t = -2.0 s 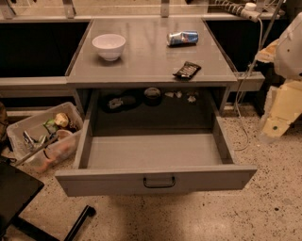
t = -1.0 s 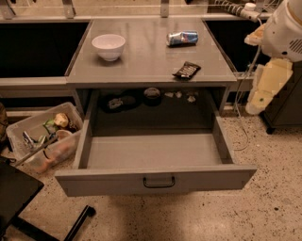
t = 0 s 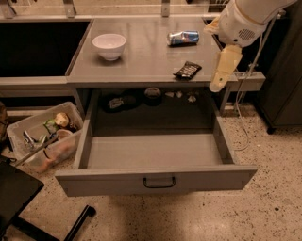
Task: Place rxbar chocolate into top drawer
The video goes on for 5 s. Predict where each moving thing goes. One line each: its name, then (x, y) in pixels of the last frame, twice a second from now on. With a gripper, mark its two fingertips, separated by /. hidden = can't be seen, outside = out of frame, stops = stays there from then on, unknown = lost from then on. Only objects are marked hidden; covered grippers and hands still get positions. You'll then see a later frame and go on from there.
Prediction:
robot gripper: (204, 30)/(214, 90) (185, 28)/(197, 87) (178, 24)/(191, 82) (178, 25)/(189, 80) (181, 36)/(192, 83) (182, 36)/(192, 82) (186, 35)/(193, 77) (186, 36)/(192, 77) (184, 39)/(191, 80) (187, 42)/(192, 82) (189, 46)/(194, 85)

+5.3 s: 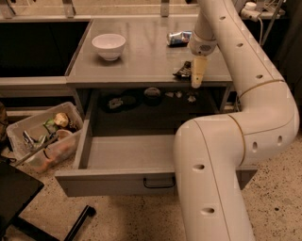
robot gripper: (190, 48)/(195, 87) (188, 49)/(194, 88) (183, 51)/(191, 90) (184, 48)/(191, 88) (193, 43)/(198, 84) (194, 45)/(198, 86) (191, 47)/(195, 88) (187, 49)/(191, 89) (182, 51)/(187, 90) (181, 56)/(186, 91) (181, 62)/(185, 88)

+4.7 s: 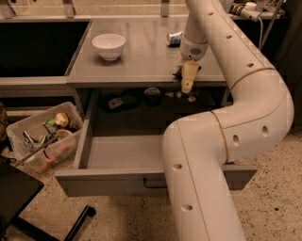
robot gripper: (181, 57)/(186, 91) (182, 65)/(185, 86) stops

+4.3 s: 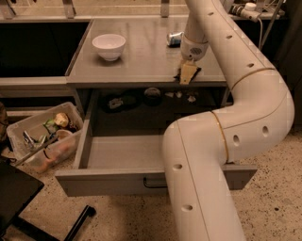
black rxbar chocolate bar: (187, 72) (187, 72) (187, 72) (187, 72) (188, 72) (188, 72) (188, 72) (188, 71) (189, 69) (189, 67) (198, 64)
robot gripper: (182, 68)/(184, 83) (182, 67)/(184, 84) (181, 65)/(184, 85) (181, 62)/(184, 87) (181, 56)/(185, 88) (182, 51)/(186, 87) (183, 53)/(185, 83) (183, 62)/(184, 77) (184, 67)/(185, 72) (185, 65)/(186, 69) (195, 57)/(197, 60)

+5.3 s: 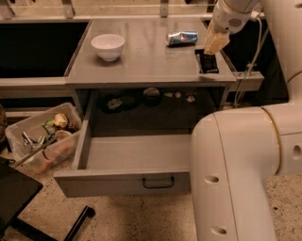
black rxbar chocolate bar: (207, 61) (219, 66) (210, 85) (198, 104) (197, 109) (191, 123) (175, 140) (160, 150) (156, 150) (151, 150) (150, 150)
robot gripper: (205, 50)/(208, 54) (219, 54)/(222, 58) (212, 73)/(215, 78) (200, 93)/(204, 98) (198, 96)/(202, 101) (193, 112)/(197, 117) (179, 129)/(181, 135) (165, 139)/(167, 145) (159, 139)/(161, 145) (152, 139)/(154, 145) (151, 139)/(152, 145)

